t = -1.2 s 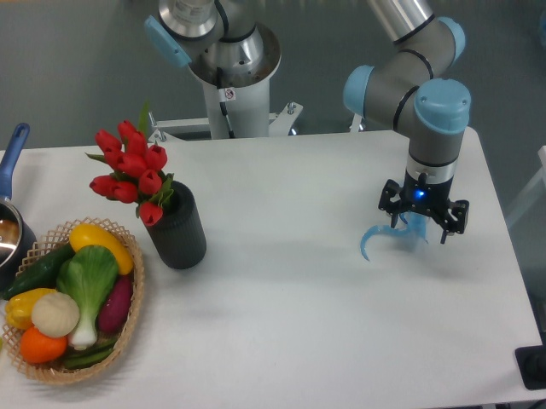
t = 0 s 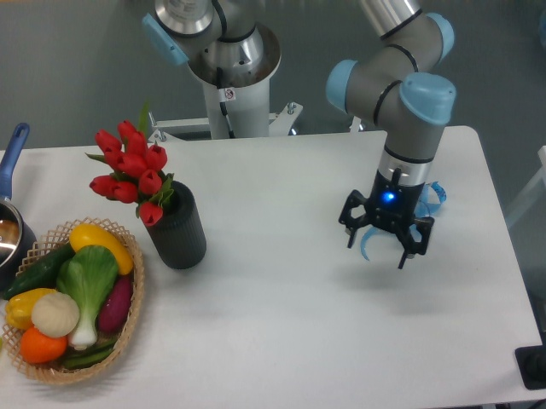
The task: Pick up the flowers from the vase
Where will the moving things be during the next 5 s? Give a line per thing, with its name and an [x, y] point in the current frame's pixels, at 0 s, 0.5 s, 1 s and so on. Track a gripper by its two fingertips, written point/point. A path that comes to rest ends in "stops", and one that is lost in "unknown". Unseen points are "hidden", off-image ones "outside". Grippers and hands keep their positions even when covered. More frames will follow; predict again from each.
red tulip bouquet: [136, 177] [136, 177] [136, 177] [136, 177] [136, 177] [136, 176] [136, 175] [135, 170] [132, 150] [131, 125] [160, 108]
gripper: [397, 265]/[351, 246] [348, 273]/[303, 246] [267, 217]/[229, 189] [196, 203]/[166, 171] [175, 197]/[147, 163] [165, 213]/[139, 176] [154, 208]/[142, 192] [149, 198]/[141, 188] [142, 180]/[131, 169] [135, 154]/[120, 143] [149, 143]/[133, 131]

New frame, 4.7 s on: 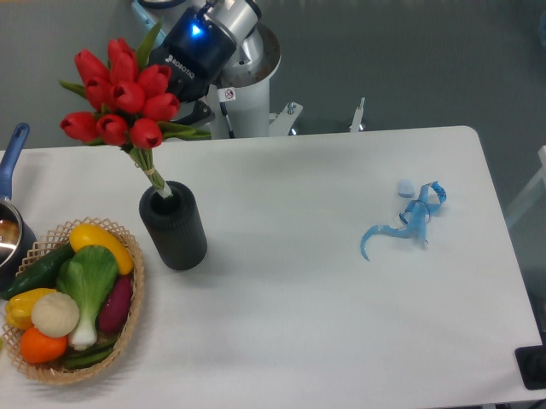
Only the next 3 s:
red tulip bouquet: [131, 112] [184, 105] [369, 148] [427, 210] [449, 232] [468, 253] [471, 268]
gripper: [137, 147]/[121, 135] [191, 145]/[173, 134] [358, 175]/[335, 168] [425, 226]/[409, 223] [450, 234]/[438, 232] [471, 248]/[460, 247] [475, 253]/[464, 252]

